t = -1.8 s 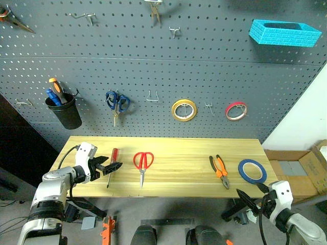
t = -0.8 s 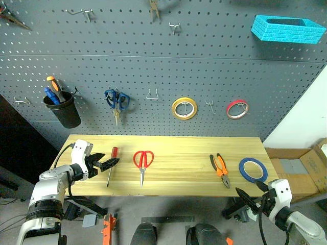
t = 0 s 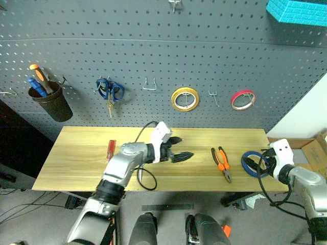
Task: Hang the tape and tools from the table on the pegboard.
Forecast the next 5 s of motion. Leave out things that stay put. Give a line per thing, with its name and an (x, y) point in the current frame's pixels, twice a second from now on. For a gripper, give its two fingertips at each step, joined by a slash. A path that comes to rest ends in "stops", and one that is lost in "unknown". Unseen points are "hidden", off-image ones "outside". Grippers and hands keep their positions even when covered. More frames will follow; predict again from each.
blue tape roll: (255, 164) (259, 155) (259, 150) (252, 145) (245, 140) (228, 111) (215, 104) (214, 104) (214, 91) (216, 83) (214, 82)
orange and black pliers: (222, 163) (225, 155) (224, 152) (223, 153) (222, 154) (219, 161) (221, 163) (222, 162) (223, 150) (222, 143) (226, 142)
red scissors: (142, 161) (139, 151) (138, 148) (138, 151) (138, 154) (140, 161) (143, 161) (141, 159) (139, 153) (137, 148) (137, 148)
red-handled screwdriver: (109, 159) (105, 152) (103, 149) (103, 151) (104, 154) (107, 160) (110, 160) (109, 159) (104, 154) (102, 150) (102, 149)
left gripper: (183, 139)/(194, 154) (216, 141)/(226, 162) (218, 145)/(228, 165) (204, 139)/(215, 157) (190, 133)/(201, 150) (174, 129)/(189, 140) (184, 118)/(201, 129) (180, 138)/(196, 150) (177, 146)/(191, 162) (174, 149)/(190, 166) (174, 146)/(189, 162)
right gripper: (242, 158)/(262, 151) (242, 151)/(260, 147) (243, 149)/(259, 147) (236, 150)/(247, 147) (228, 151)/(236, 146) (210, 122)/(217, 117) (203, 119)/(216, 116) (211, 148)/(230, 144) (215, 144)/(234, 140) (214, 140)/(234, 137) (218, 138)/(233, 136)

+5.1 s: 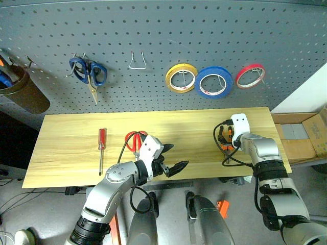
blue tape roll: (214, 82) (214, 82) (214, 82) (220, 87) (226, 94) (225, 94) (224, 94) (222, 95) (219, 94) (220, 94) (213, 93)
orange and black pliers: (227, 142) (226, 143) (190, 123) (157, 81) (147, 35) (149, 30) (157, 43) (160, 63) (161, 68) (161, 67) (156, 68)
red scissors: (136, 148) (136, 148) (136, 148) (140, 148) (146, 149) (145, 150) (145, 150) (146, 150) (144, 150) (144, 150) (141, 151)
red-handled screwdriver: (102, 150) (102, 150) (101, 150) (105, 149) (113, 147) (113, 147) (113, 147) (114, 148) (111, 149) (111, 149) (108, 151)
left gripper: (174, 145)/(189, 161) (174, 144)/(189, 160) (161, 147)/(178, 160) (133, 134)/(155, 142) (108, 96)/(135, 102) (128, 94)/(152, 103) (131, 97)/(155, 105) (133, 98)/(157, 106) (134, 99)/(157, 107) (123, 106)/(147, 114) (119, 145)/(142, 148)
right gripper: (220, 138)/(232, 136) (220, 139)/(231, 137) (180, 122)/(195, 113) (145, 81)/(166, 69) (132, 30)/(159, 22) (133, 23)/(159, 15) (144, 38)/(167, 32) (149, 62)/(169, 55) (148, 78)/(173, 67) (154, 94)/(178, 80) (177, 158)/(194, 141)

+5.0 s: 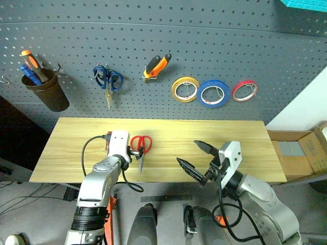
blue tape roll: (213, 93) (207, 92) (209, 91) (212, 91) (212, 91) (215, 96) (217, 100) (215, 101) (215, 102) (214, 102) (213, 101)
orange and black pliers: (156, 68) (148, 68) (149, 66) (150, 66) (150, 66) (157, 70) (163, 75) (162, 76) stops
red scissors: (141, 151) (137, 153) (137, 152) (132, 150) (132, 148) (107, 126) (82, 104) (100, 100) (109, 99) (109, 96) (114, 97)
red-handled screwdriver: (108, 151) (103, 154) (104, 153) (104, 153) (104, 153) (108, 153) (113, 153) (113, 155) stops
left gripper: (119, 145)/(142, 148) (116, 157)/(140, 158) (117, 162)/(139, 163) (128, 160)/(131, 160) (128, 158)/(131, 158) (105, 143)/(110, 143) (83, 124)/(89, 124) (99, 119)/(104, 119) (106, 116)/(115, 117) (97, 115)/(123, 117) (87, 129)/(114, 131)
right gripper: (177, 158)/(194, 141) (172, 177)/(182, 153) (170, 178)/(179, 153) (170, 177)/(179, 152) (171, 173)/(180, 149) (173, 153)/(188, 134) (174, 135)/(192, 119) (176, 132)/(195, 117) (178, 131)/(198, 117) (181, 133)/(201, 119) (191, 141)/(212, 130)

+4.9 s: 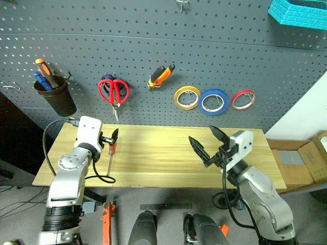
blue tape roll: (213, 102) (212, 101) (213, 96) (216, 91) (218, 89) (217, 89) (221, 90) (223, 93) (225, 96) stops
orange and black pliers: (160, 77) (158, 77) (156, 70) (155, 64) (155, 61) (154, 61) (159, 63) (164, 65) (169, 67) (172, 68) (172, 69)
red scissors: (114, 97) (111, 95) (104, 91) (101, 87) (99, 85) (97, 85) (102, 85) (109, 85) (116, 86) (120, 85) (121, 86)
red-handled screwdriver: (111, 156) (110, 156) (107, 153) (106, 150) (106, 149) (102, 147) (95, 132) (79, 101) (64, 70) (61, 62) (64, 65)
left gripper: (92, 126)/(118, 129) (69, 140)/(96, 142) (84, 142)/(108, 143) (94, 143)/(116, 145) (100, 144)/(112, 145) (101, 140)/(106, 140) (92, 125)/(98, 125) (77, 97)/(83, 97) (62, 70)/(68, 69) (49, 56)/(66, 55) (49, 21)/(87, 36)
right gripper: (189, 136)/(209, 126) (203, 161)/(225, 150) (196, 177)/(215, 157) (192, 190)/(208, 163) (191, 191)/(206, 163) (191, 184)/(206, 156) (189, 176)/(205, 151) (189, 171)/(205, 147) (189, 166)/(204, 143) stops

